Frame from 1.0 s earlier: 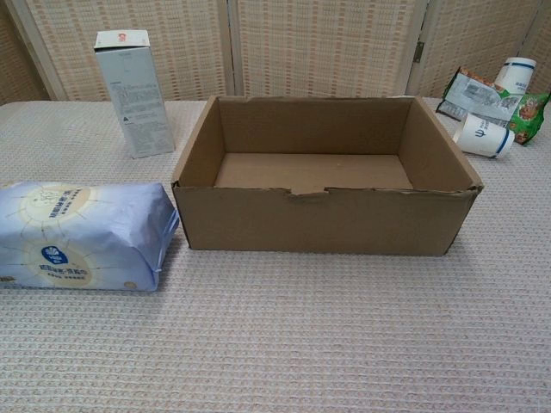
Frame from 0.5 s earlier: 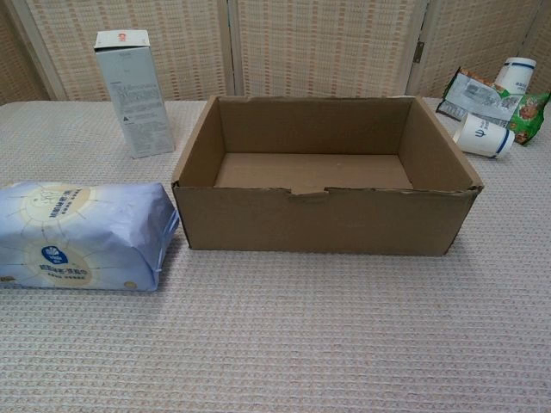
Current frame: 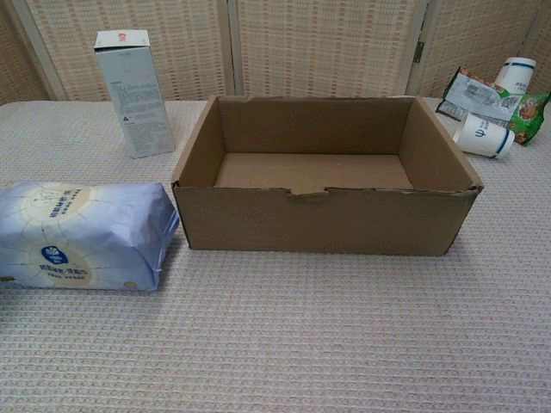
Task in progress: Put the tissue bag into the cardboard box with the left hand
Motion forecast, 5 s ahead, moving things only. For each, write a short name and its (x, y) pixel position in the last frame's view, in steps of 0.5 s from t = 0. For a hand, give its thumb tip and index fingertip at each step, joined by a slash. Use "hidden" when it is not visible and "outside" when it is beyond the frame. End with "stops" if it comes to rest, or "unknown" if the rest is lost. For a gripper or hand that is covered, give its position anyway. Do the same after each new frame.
lavender tissue bag: (74, 236) (74, 236) (74, 236) (74, 236) (73, 236) (60, 232) (23, 159) (72, 83) (193, 57) (294, 66) (340, 79)
left robot hand: outside (14, 256)/(71, 145) (45, 247)/(95, 155) (48, 257)/(98, 172) (50, 268)/(102, 187) (38, 257)/(78, 189) (0, 183)/(31, 107) (50, 108)/(81, 26) (175, 84)/(220, 0) (270, 100)/(306, 0) (313, 114)/(337, 19)

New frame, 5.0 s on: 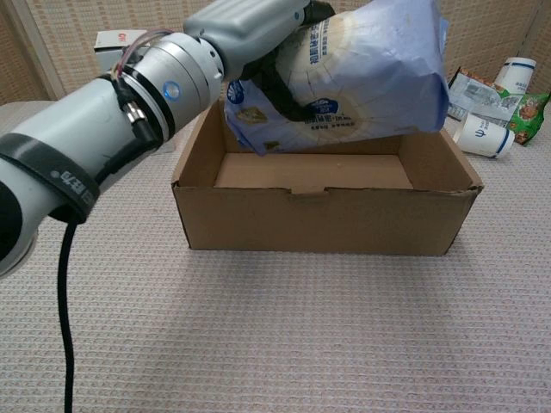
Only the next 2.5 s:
lavender tissue bag: (340, 79) (294, 152) (285, 167) stops
left robot hand: (313, 114)/(337, 19) (289, 114)/(325, 9) (122, 83)/(150, 1) (35, 66)/(53, 0) outside outside

